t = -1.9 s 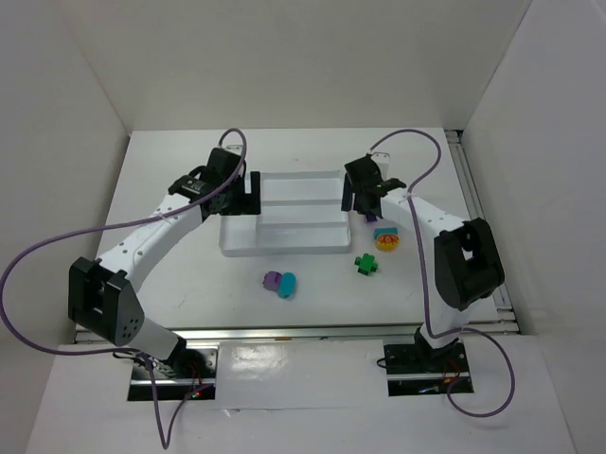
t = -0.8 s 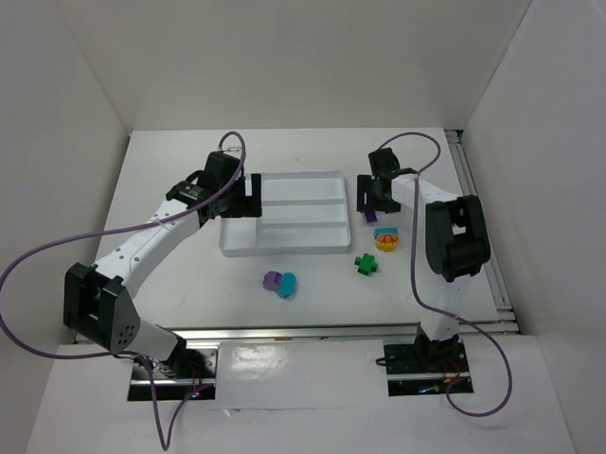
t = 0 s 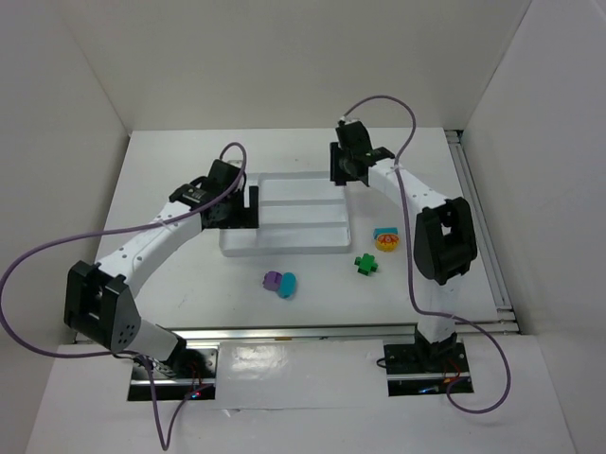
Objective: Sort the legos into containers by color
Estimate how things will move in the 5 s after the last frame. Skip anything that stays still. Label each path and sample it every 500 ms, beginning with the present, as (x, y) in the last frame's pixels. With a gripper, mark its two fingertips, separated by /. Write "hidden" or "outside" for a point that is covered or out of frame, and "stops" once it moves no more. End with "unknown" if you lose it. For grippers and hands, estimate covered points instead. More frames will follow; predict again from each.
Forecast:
thin purple lego: (340, 178) (313, 176) (307, 186) stops
chunky purple lego: (273, 280) (273, 280) (273, 280) (273, 280) (273, 280) (273, 280) (273, 280) (273, 280) (274, 278) (276, 273) (277, 219)
rounded teal lego: (287, 285) (287, 285) (287, 285) (287, 285) (287, 285) (287, 285) (287, 285) (287, 285) (288, 283) (288, 281) (291, 227)
robot's left gripper: (226, 224)/(255, 224) (211, 225)/(239, 223) (218, 234)/(245, 232) (239, 257)/(267, 256) (245, 275)/(272, 266) (259, 289)/(285, 271) (264, 287)/(285, 265) (271, 286)/(283, 269) (269, 288)/(285, 267) (273, 282)/(281, 272) (284, 213)/(292, 203)
robot's right gripper: (333, 176)/(344, 176) (305, 174)/(315, 174) (298, 175)/(321, 175) (332, 203)/(358, 201) (311, 227)/(336, 217) (322, 228)/(350, 220) (336, 226)/(365, 220) (333, 233)/(361, 225) (333, 236)/(360, 228) (331, 237)/(359, 229) (314, 232)/(339, 224)

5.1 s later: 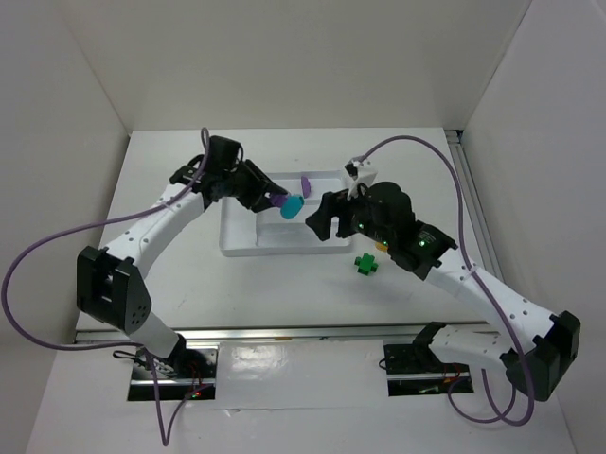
chunky purple lego: (277, 200) (276, 195) (271, 192) (270, 190) (272, 193) (273, 184) (284, 177) (287, 185) stops
rounded teal lego: (292, 206) (289, 201) (283, 198) (281, 197) (283, 200) (321, 208) (348, 219) (345, 219) (324, 206) (323, 203) (322, 210)
robot's left gripper: (278, 203)/(285, 193) (276, 198)/(283, 187) (270, 196)/(276, 185) (269, 194)/(275, 183) (269, 193)/(274, 183) (271, 187)/(277, 177) (284, 181)/(291, 173) (276, 189)/(295, 171) (244, 190)/(269, 178) (239, 222)/(265, 211) (241, 212)/(267, 203)
robot's right gripper: (307, 219)/(331, 210) (285, 211)/(309, 203) (278, 201)/(296, 195) (274, 202)/(294, 195) (277, 199)/(288, 196) (318, 210)/(329, 208) (348, 220)/(360, 220) (342, 222)/(354, 221) (320, 197)/(331, 197) (317, 203)/(329, 202) (345, 198)/(362, 201)

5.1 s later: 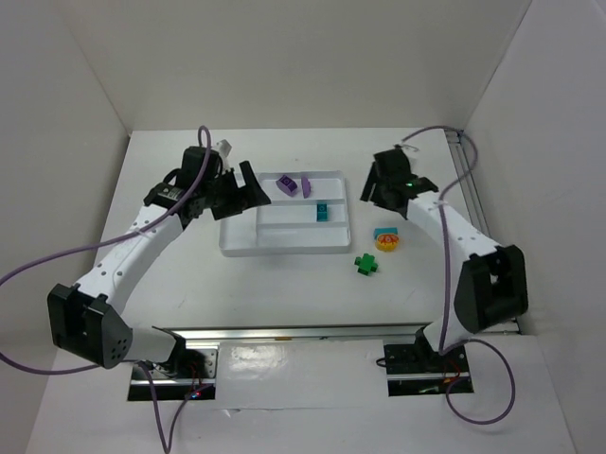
teal lego brick: (385, 232) (385, 232) hidden hidden (345, 215) (330, 219) (329, 219) (329, 218) (330, 215) (331, 211) (317, 199)
rounded orange patterned lego: (386, 242) (386, 242) (385, 242) (377, 233) (356, 220) (344, 224) (343, 224) (343, 224) (343, 221) stops
robot's left gripper: (242, 210)/(269, 201) (252, 214)/(279, 207) (256, 208)/(284, 201) (263, 203)/(290, 197) (292, 211)/(314, 209) (307, 213)/(326, 212) (322, 216)/(336, 213) (330, 219)/(335, 217) (330, 214)/(336, 213) (332, 210)/(338, 208) (314, 197)/(321, 194)
robot's right gripper: (368, 196)/(391, 204) (380, 237)/(407, 245) (375, 242)/(401, 245) (372, 234)/(393, 237) (343, 221)/(364, 218) (331, 227)/(351, 220) (332, 227)/(351, 221) (332, 228)/(351, 221) (333, 224)/(352, 217) (335, 221)/(355, 215) (337, 224)/(358, 219)

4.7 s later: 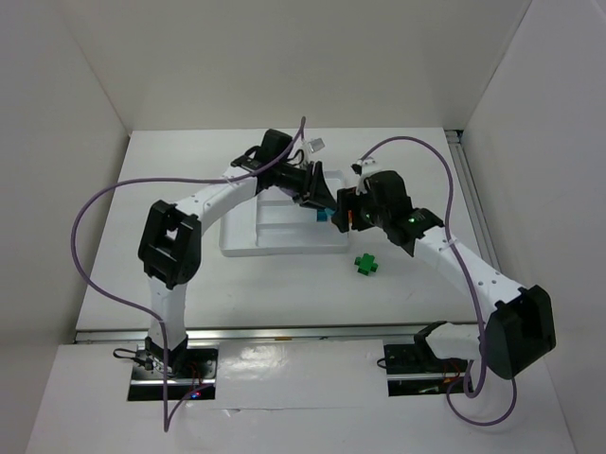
teal lego brick: (330, 209) (311, 194) (280, 197) (280, 208) (287, 215) stops
rounded orange patterned lego: (345, 217) (347, 221) (347, 221) (347, 220) (347, 220) (338, 222) (325, 231) stops
robot's left gripper: (330, 208)/(336, 206) (308, 194)/(316, 191) (266, 193)/(277, 191) (277, 212)/(288, 211) (273, 208)/(297, 207) (256, 177)/(282, 174) (229, 176)/(255, 170) (231, 180)/(257, 174) (235, 181)/(261, 176) (236, 183)/(262, 179) (238, 184)/(264, 180)
robot's right gripper: (334, 219)/(355, 213) (337, 225)/(358, 220) (336, 226)/(357, 223) (338, 223)/(359, 221) (338, 223)/(359, 221) (322, 225)/(342, 220) (307, 234)/(328, 232) (316, 224)/(343, 226) (354, 256)/(382, 265) (356, 267)/(378, 274) (359, 267)/(370, 270)

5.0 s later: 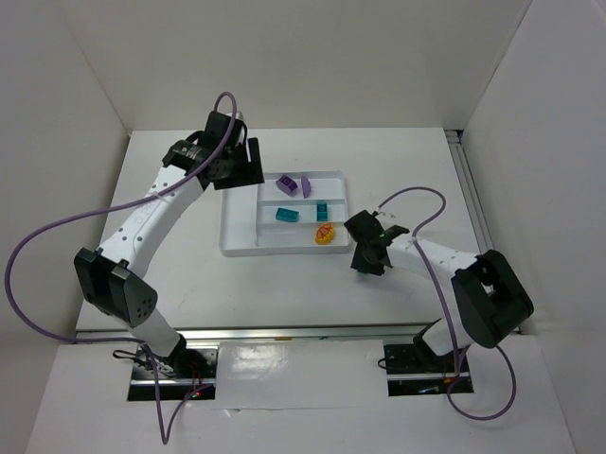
robot's left gripper: (237, 184)/(263, 180) (250, 201)/(274, 198) (240, 198)/(264, 193) (239, 200)/(263, 194) (288, 216)/(306, 211) (315, 230)/(329, 228) (322, 235)/(332, 235) (325, 241)/(331, 241) (326, 242)/(330, 242) (328, 240)/(332, 239) (331, 238)/(336, 236)
robot's right gripper: (359, 267)/(369, 270) (365, 259)/(376, 262) (344, 225)/(356, 227) (320, 238)/(332, 235) (327, 250)/(338, 246) (329, 255)/(340, 251) (329, 255)/(340, 251) (330, 253)/(340, 249) stops

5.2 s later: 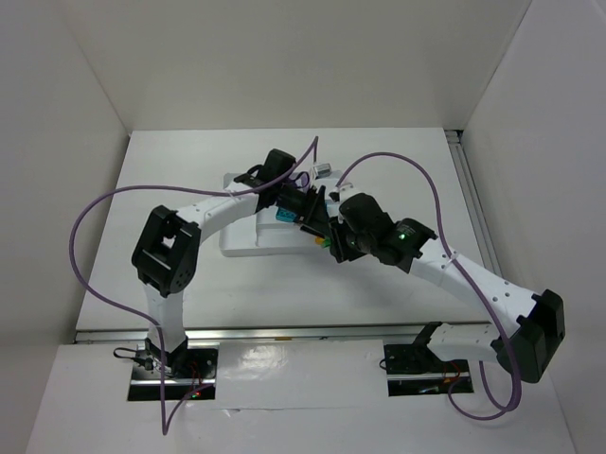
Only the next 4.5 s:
green lego piece: (327, 239) (326, 237) (318, 214) (227, 189) (196, 195) (199, 199) (205, 195) hidden hidden (236, 179)
robot's left gripper: (331, 239)/(337, 237) (334, 239)/(337, 238) (316, 217)/(321, 215) (218, 189)/(227, 184) (191, 199)/(200, 192) (196, 204)/(204, 196) (211, 197)/(218, 190) (236, 187)/(244, 182) stops
robot's right gripper: (332, 250)/(343, 246) (331, 248)/(342, 244) (335, 251)/(346, 246) (287, 220)/(298, 216) (241, 211)/(250, 207) (232, 212)/(251, 204) (228, 206)/(250, 195) (224, 197)/(241, 195) (233, 197)/(249, 198) (231, 188)/(241, 190)

